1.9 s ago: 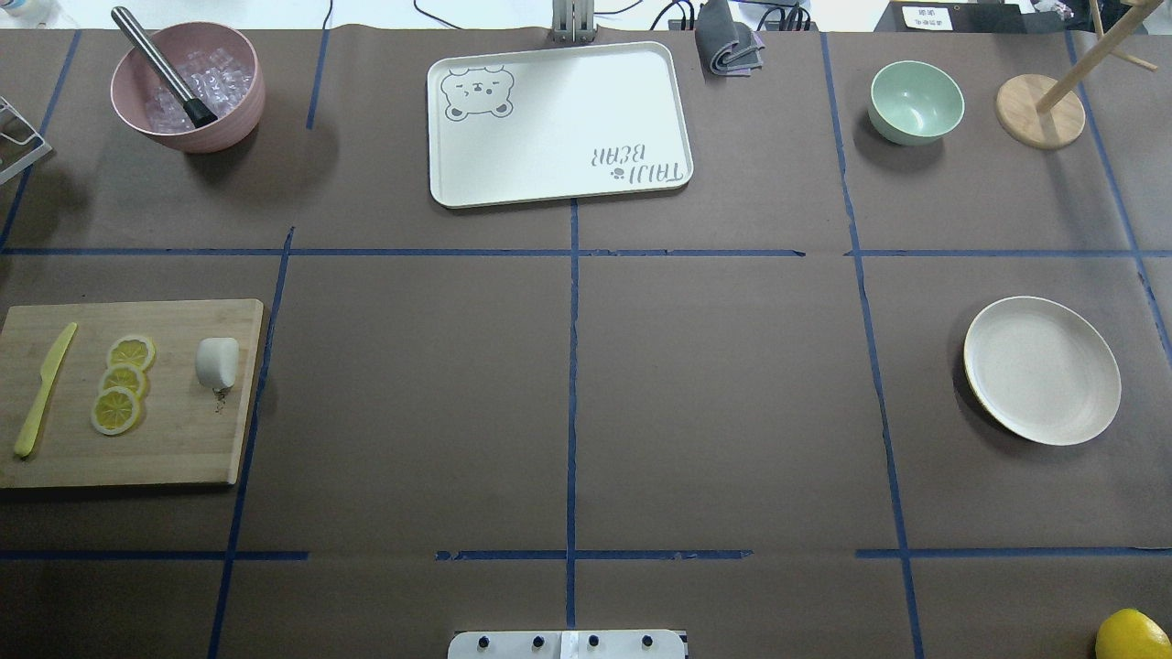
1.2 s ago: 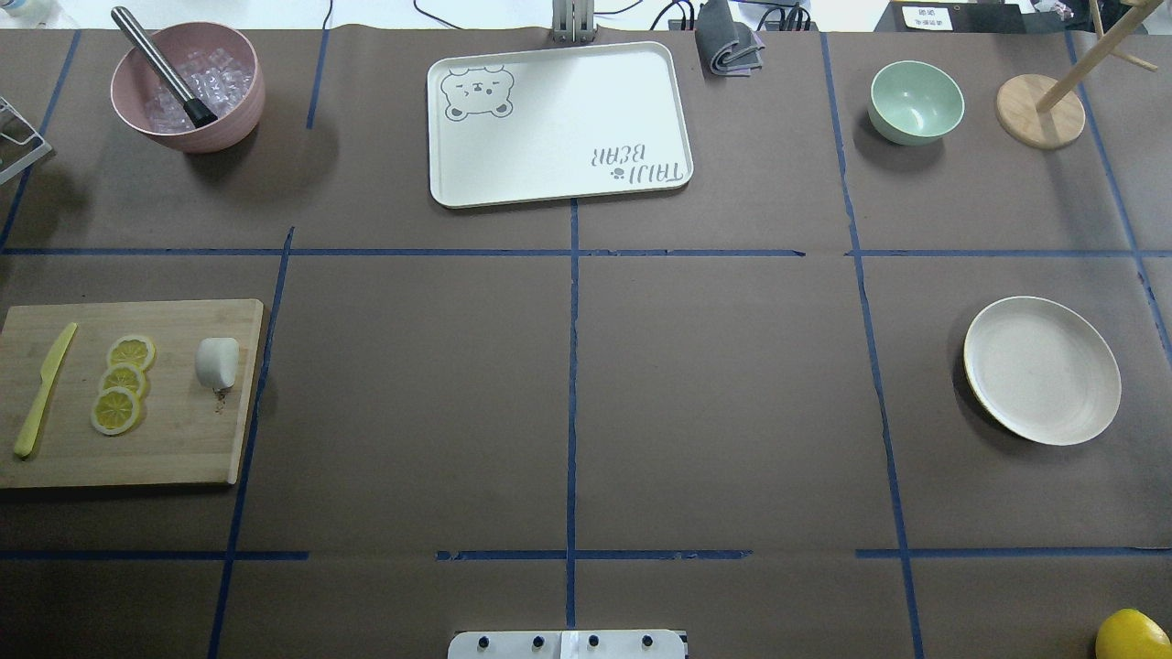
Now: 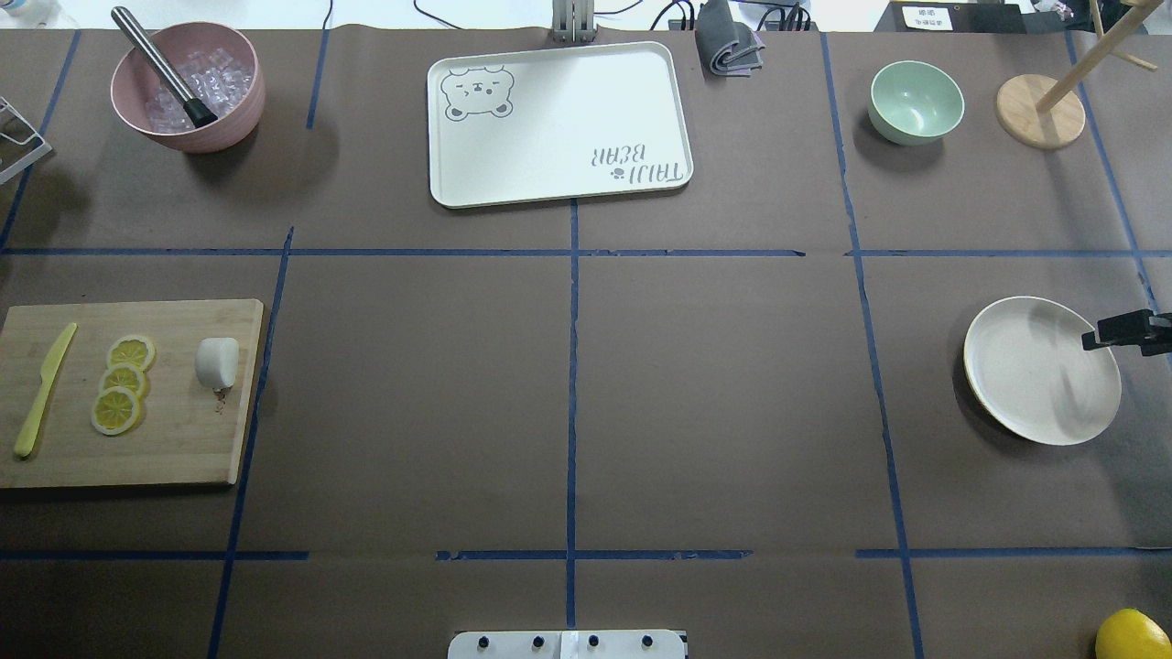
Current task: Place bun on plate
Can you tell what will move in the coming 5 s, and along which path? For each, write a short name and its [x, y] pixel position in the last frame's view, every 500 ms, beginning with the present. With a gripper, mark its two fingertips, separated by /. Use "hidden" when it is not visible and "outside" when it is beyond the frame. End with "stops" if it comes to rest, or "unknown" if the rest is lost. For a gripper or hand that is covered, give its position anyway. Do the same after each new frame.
round cream plate: [1042, 370] [1042, 370] [962, 321] [871, 267] [736, 268] [579, 297] [559, 315] stops
robot's right gripper: [1084, 342]/[1140, 347] [1087, 362]/[1125, 366] [1078, 346]/[1081, 346] [963, 268]/[965, 269] [792, 259]/[795, 260] [653, 308]/[655, 309] [618, 326]/[635, 331] [683, 253]/[744, 268] [906, 162]/[976, 161] [1170, 173]/outside outside

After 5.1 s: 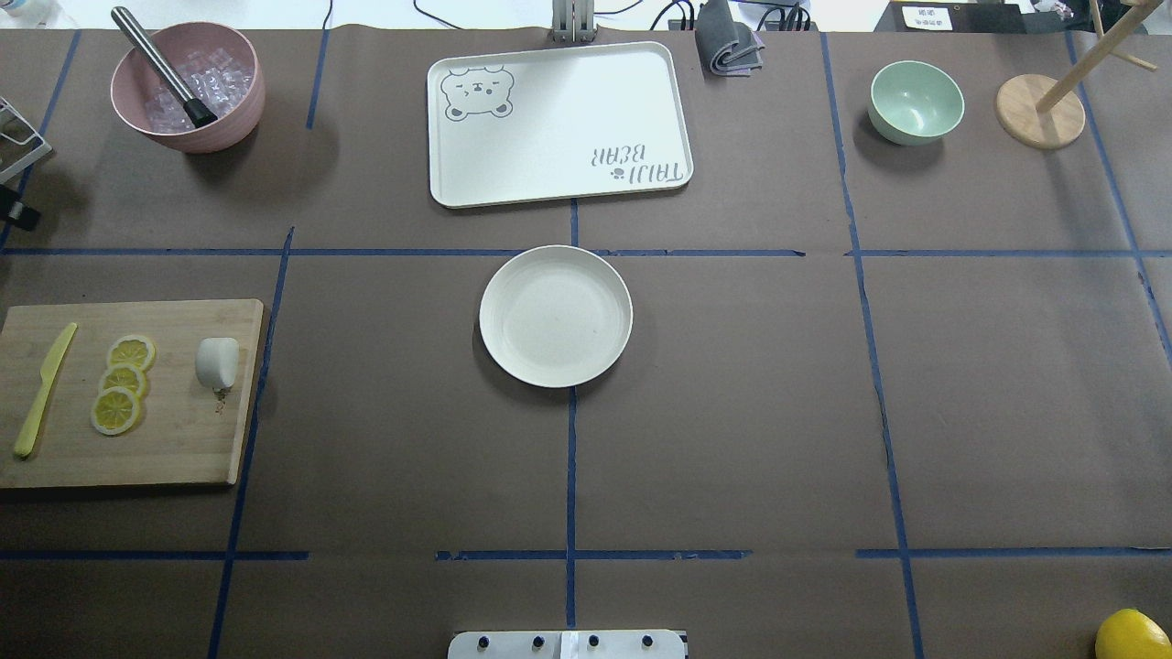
white bun: [218, 362] [218, 362] [218, 362] [218, 362] [217, 362] [259, 341] [369, 319] [521, 316] [563, 314] [574, 313] [584, 311]
robot's left gripper: outside/[26, 220] [131, 304]/[199, 314] [170, 348]/[239, 353] [175, 369]/[239, 373] [198, 374]/[230, 377] [237, 361]/[245, 362] [364, 327]/[373, 326] [524, 332]/[531, 330] [570, 331]/[585, 326] [550, 333]/[610, 315] [494, 308]/[562, 296]

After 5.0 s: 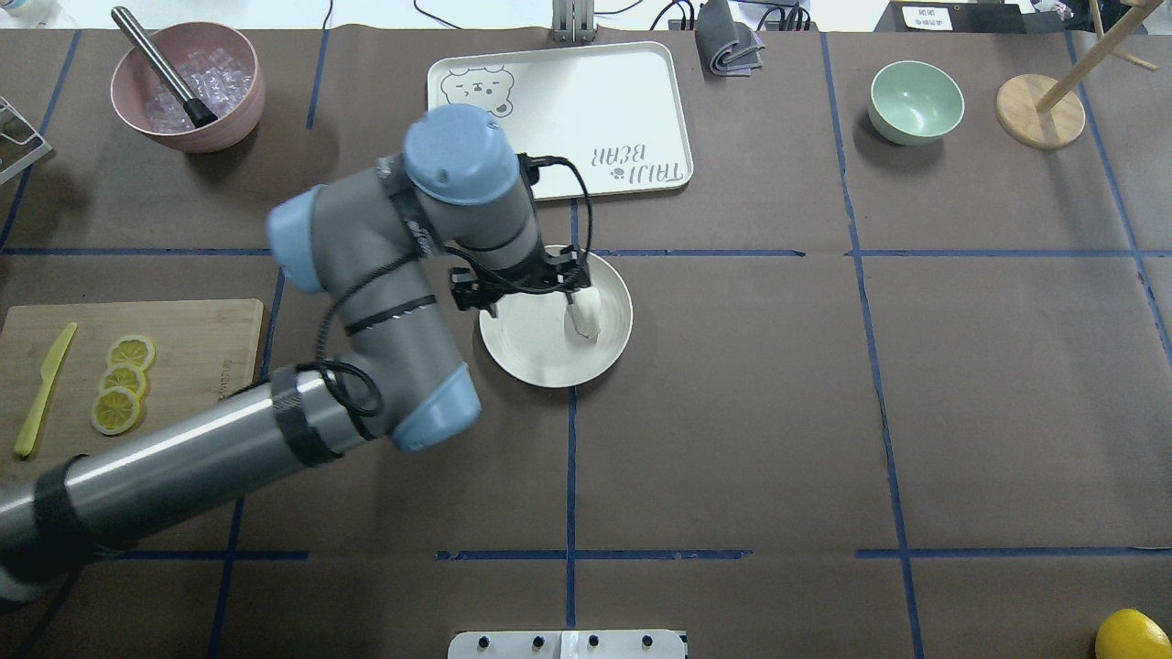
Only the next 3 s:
robot's left gripper: [494, 308]/[562, 296] [261, 232]/[325, 242] outside/[39, 217] outside outside outside outside

